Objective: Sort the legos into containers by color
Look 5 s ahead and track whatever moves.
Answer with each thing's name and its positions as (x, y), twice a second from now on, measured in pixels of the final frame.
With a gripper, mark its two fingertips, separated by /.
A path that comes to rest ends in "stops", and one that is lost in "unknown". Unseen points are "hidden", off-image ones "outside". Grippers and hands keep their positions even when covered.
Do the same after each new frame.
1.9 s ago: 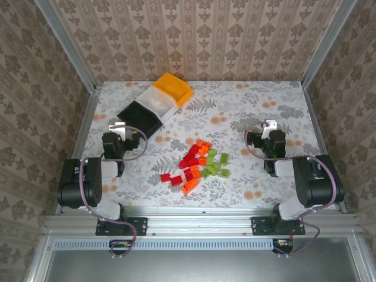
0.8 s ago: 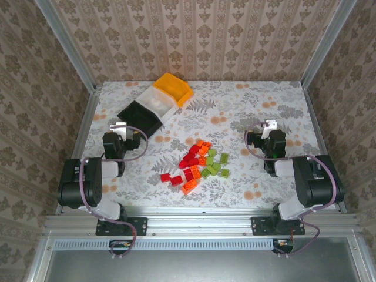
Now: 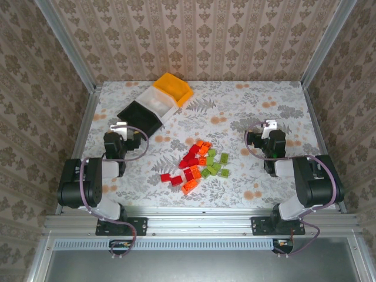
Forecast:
black, white and yellow three-bin tray: (156, 105) (156, 105) (156, 105) (156, 105) (156, 105) (156, 105) (156, 105) (156, 105) (166, 107) (180, 109) (191, 112)
robot's left gripper: (115, 132)/(135, 132) (115, 132)/(135, 132) (115, 132)/(135, 132) (114, 132)/(135, 132) (115, 124)/(136, 125) (102, 114)/(124, 104) (108, 138)/(122, 124) (123, 128)/(133, 118) (127, 129)/(131, 125) (130, 123)/(132, 122) (155, 116)/(157, 116)
robot's right gripper: (249, 130)/(269, 129) (249, 130)/(269, 129) (249, 130)/(269, 129) (249, 130)/(269, 129) (249, 130)/(269, 129) (250, 130)/(270, 130) (264, 105)/(275, 113) (243, 125)/(256, 131) (247, 130)/(261, 136) (248, 132)/(261, 138) (249, 134)/(262, 140)

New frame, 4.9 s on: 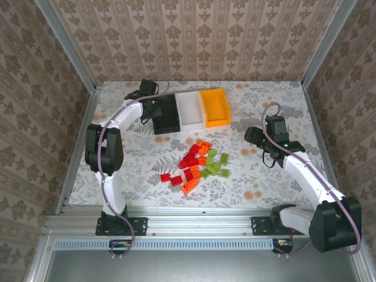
black, white and yellow three-bin tray: (190, 111) (194, 117) (197, 122) stops
long green lego brick: (224, 158) (224, 158) (224, 158) (224, 158) (224, 158) (225, 149) (227, 134) (228, 123) stops
robot's left gripper: (152, 114)/(154, 114) (160, 120)/(161, 120) (154, 125)/(164, 124) (144, 144)/(158, 139) (143, 144)/(156, 140) (142, 150)/(155, 145) (143, 162)/(156, 155) (145, 165)/(158, 159) (153, 177)/(166, 174) (155, 179)/(169, 176) (159, 174)/(172, 170)
robot's right gripper: (249, 134)/(262, 139) (234, 145)/(247, 148) (225, 154)/(237, 156) (222, 156)/(234, 158) (220, 155)/(231, 157) (226, 150)/(232, 151) (221, 116)/(228, 116) (215, 118)/(225, 118) (204, 150)/(214, 149) stops

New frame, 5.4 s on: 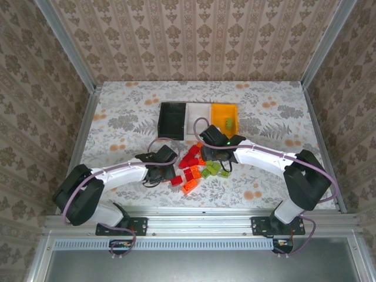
red lego brick: (166, 177) (165, 177) (165, 172) (165, 142) (169, 125) stops
robot's left gripper: (158, 177)/(170, 174) (159, 176)/(167, 174) (159, 169)/(167, 168) (159, 135)/(166, 133) (167, 120)/(174, 118) (166, 115)/(181, 112) (147, 163)/(162, 156) (142, 172)/(155, 165) stops
robot's right gripper: (206, 153)/(217, 151) (206, 153)/(217, 151) (209, 150)/(220, 148) (228, 139)/(240, 140) (236, 142)/(248, 144) (229, 150)/(241, 150) (203, 175)/(213, 173) (181, 187)/(199, 186) (177, 186)/(194, 188) (185, 186)/(197, 188) (196, 188)/(203, 189)

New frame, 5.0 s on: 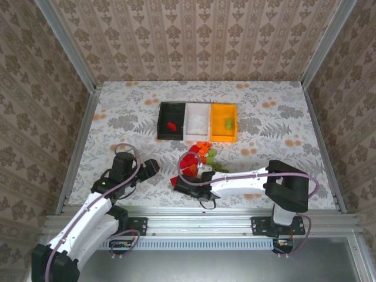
small green lego brick: (224, 173) (224, 173) hidden (224, 173) (224, 173) (224, 173) (224, 173) (224, 173) hidden hidden (222, 132)
robot's left gripper: (143, 172)/(156, 165) (144, 173)/(158, 166) (144, 170)/(158, 163) (147, 163)/(161, 155) (146, 164)/(160, 156) (151, 172)/(164, 165) (154, 171)/(167, 165) (163, 169)/(176, 165) (160, 168)/(173, 163) (160, 167)/(173, 162) (156, 166)/(169, 161)
robot's right gripper: (196, 188)/(203, 189) (198, 191)/(205, 192) (205, 165)/(212, 166) (220, 120)/(226, 120) (219, 117)/(229, 117) (220, 150)/(229, 149) (224, 153)/(233, 154) (221, 170)/(230, 171) (226, 168)/(232, 169) (223, 124)/(229, 123) (222, 125)/(231, 124)

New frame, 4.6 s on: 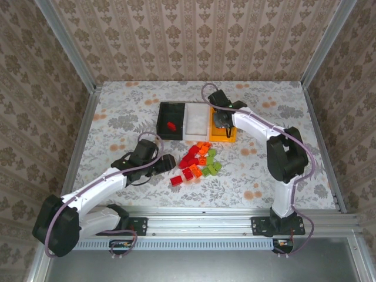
long orange lego brick: hidden hidden (222, 123) (222, 123) (222, 123) hidden hidden hidden (197, 125) stops
robot's left gripper: (159, 167)/(173, 163) (156, 166)/(169, 161) (155, 167)/(169, 161) (155, 168)/(169, 163) (154, 168)/(168, 162) (153, 167)/(167, 161) (148, 165)/(162, 158) (150, 166)/(162, 160) (158, 171)/(171, 168) (166, 181)/(181, 187) (165, 175)/(178, 179)
robot's right gripper: (222, 122)/(228, 121) (222, 126)/(231, 123) (220, 122)/(229, 121) (218, 125)/(226, 124) (219, 125)/(226, 124) (219, 125)/(225, 124) (211, 116)/(217, 115) (192, 124)/(198, 122) (193, 127)/(202, 124) (202, 135)/(214, 132) (203, 135)/(216, 132)

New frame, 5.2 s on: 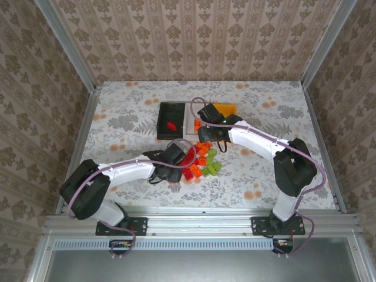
red lego brick: (173, 179) (172, 156) (172, 134) (172, 121) stops
small green lego brick: (212, 153) (212, 153) (212, 153) (212, 153) hidden hidden hidden (229, 124) (226, 129) hidden (226, 129)
robot's left gripper: (166, 172)/(177, 175) (168, 175)/(174, 176) (165, 116)/(171, 115) (167, 119)/(175, 118) (163, 119)/(176, 117) (150, 154)/(164, 151) (147, 156)/(161, 152) (157, 163)/(170, 160) (157, 168)/(171, 164) (174, 177)/(187, 175) (182, 176)/(195, 174)
robot's right gripper: (204, 135)/(217, 133) (205, 134)/(218, 131) (216, 137)/(229, 136) (217, 149)/(230, 149) (212, 156)/(225, 155) (207, 152)/(217, 151) (213, 152)/(220, 151) (226, 118)/(233, 118) (220, 120)/(230, 119) (225, 135)/(236, 134) (227, 141)/(238, 140)

